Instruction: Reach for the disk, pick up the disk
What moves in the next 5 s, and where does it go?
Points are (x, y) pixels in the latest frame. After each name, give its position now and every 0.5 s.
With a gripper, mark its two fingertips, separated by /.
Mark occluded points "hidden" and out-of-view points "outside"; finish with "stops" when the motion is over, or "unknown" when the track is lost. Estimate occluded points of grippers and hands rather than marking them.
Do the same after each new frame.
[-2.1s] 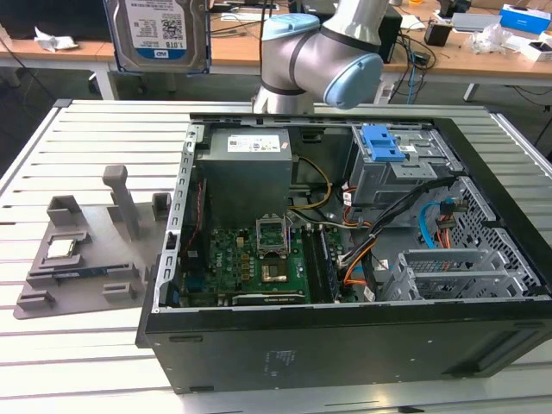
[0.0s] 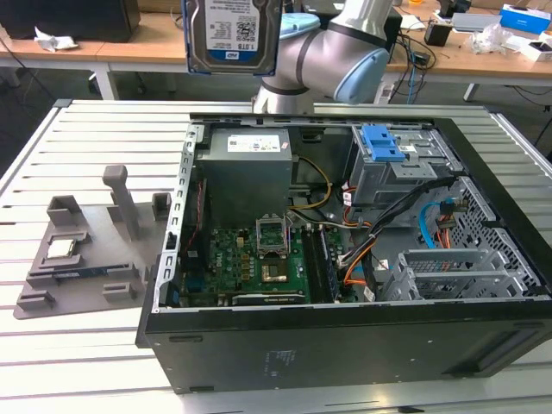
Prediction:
hard disk in blue caddy: (233, 11) (254, 11) (273, 12) (293, 12) (307, 13) (321, 13) (334, 14) (344, 19) (350, 28) (356, 36) (362, 45)

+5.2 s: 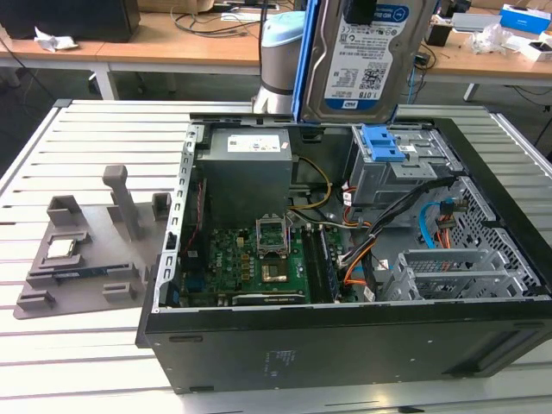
hard disk in blue caddy: (365, 48) (374, 62) (383, 76) (397, 85) (413, 93) (428, 101) (439, 109) (447, 118) (454, 126) (462, 135) (470, 143)
black robot gripper: (358, 22)/(355, 9) (367, 36)/(364, 23) (375, 51)/(372, 37) (391, 64)/(387, 49) (409, 77)/(405, 62) (427, 89)/(422, 74) (439, 100)/(434, 84) (449, 109)/(443, 93) (458, 118)/(452, 102) (468, 128)/(460, 112) (478, 138)/(470, 121)

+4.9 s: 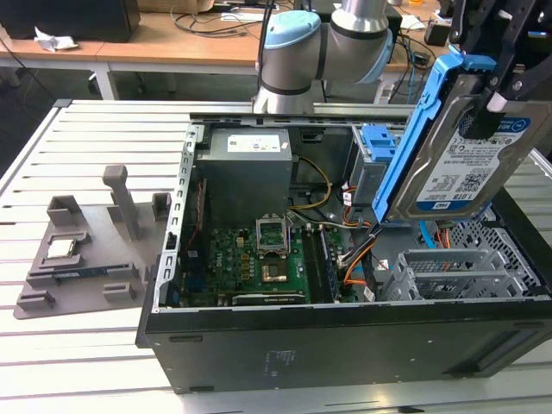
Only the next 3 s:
hard disk in blue caddy: (467, 141) (478, 152) (488, 162) (497, 170) (503, 182) (509, 192) (516, 201)
black robot gripper: (475, 135)/(467, 119) (488, 147)/(480, 130) (500, 158)/(492, 141) (511, 167)/(502, 150) (519, 182)/(510, 164) (527, 193)/(518, 175) (535, 202)/(525, 184)

